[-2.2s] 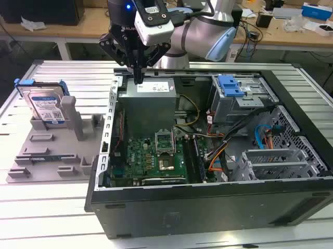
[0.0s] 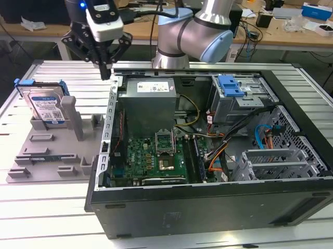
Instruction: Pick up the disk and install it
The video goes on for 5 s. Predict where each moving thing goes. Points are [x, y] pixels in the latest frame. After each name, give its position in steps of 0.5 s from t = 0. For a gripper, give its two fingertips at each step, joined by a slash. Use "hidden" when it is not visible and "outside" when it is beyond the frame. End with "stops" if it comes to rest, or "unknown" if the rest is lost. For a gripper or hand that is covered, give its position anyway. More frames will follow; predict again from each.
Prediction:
gripper: [103, 77]/[103, 77] [95, 75]/[94, 75] [84, 74]/[84, 74] [73, 73]/[72, 73] [61, 71]/[61, 71] [51, 70]/[51, 69] stops

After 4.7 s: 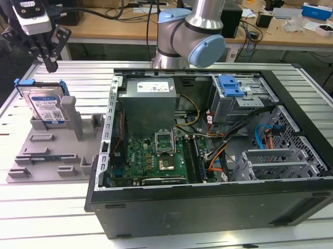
gripper: [49, 69]/[49, 69] [49, 69]/[49, 69] [49, 69]/[48, 69] [48, 70]/[48, 70] [48, 70]/[48, 70] [47, 70]/[47, 70] [47, 70]/[47, 70] [47, 70]/[46, 70] [52, 68]/[40, 74] [52, 67]/[39, 75] [51, 67]/[41, 76]

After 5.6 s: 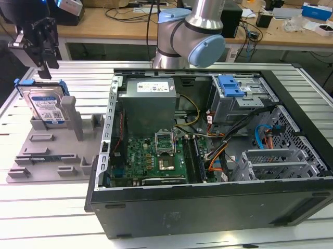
gripper: [50, 68]/[43, 77] [50, 68]/[44, 77] [49, 68]/[43, 77] [48, 67]/[43, 76] [44, 67]/[39, 77] [39, 67]/[34, 76] [31, 66]/[26, 76] [30, 67]/[24, 76] [29, 69]/[24, 78] [29, 70]/[23, 79] [29, 71]/[23, 81]

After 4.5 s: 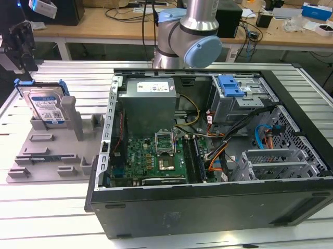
gripper: [29, 70]/[23, 79] [29, 71]/[23, 81] [28, 73]/[23, 82] [28, 74]/[23, 84] [29, 77]/[23, 86] [29, 78]/[23, 87] [29, 79]/[23, 89] [29, 80]/[24, 90] [30, 82]/[25, 91] stops

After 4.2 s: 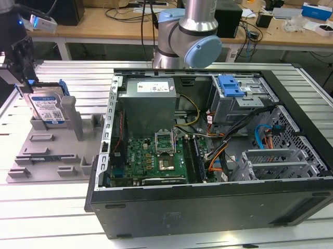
gripper: [30, 82]/[25, 92] [30, 83]/[25, 93] [31, 84]/[26, 94] [32, 86]/[26, 95] [32, 87]/[27, 96] [32, 87]/[27, 97] [33, 88]/[27, 98] [32, 90]/[28, 98] stops

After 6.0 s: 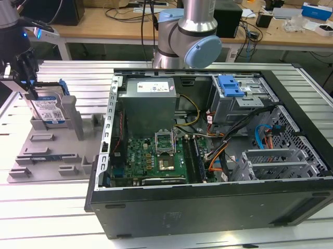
hard drive in blue caddy: [47, 105] [47, 104] [45, 100] [43, 94] [41, 87] [38, 80] [36, 73] [34, 66] [32, 58] [29, 49] [27, 43]
gripper: [33, 92]/[29, 98] [32, 91]/[29, 98] [30, 87]/[26, 93] [26, 78]/[22, 85] [23, 72]/[19, 78] [20, 65]/[16, 71] [17, 58]/[12, 64] [13, 48]/[8, 54] [9, 39]/[4, 45] [5, 30]/outside outside

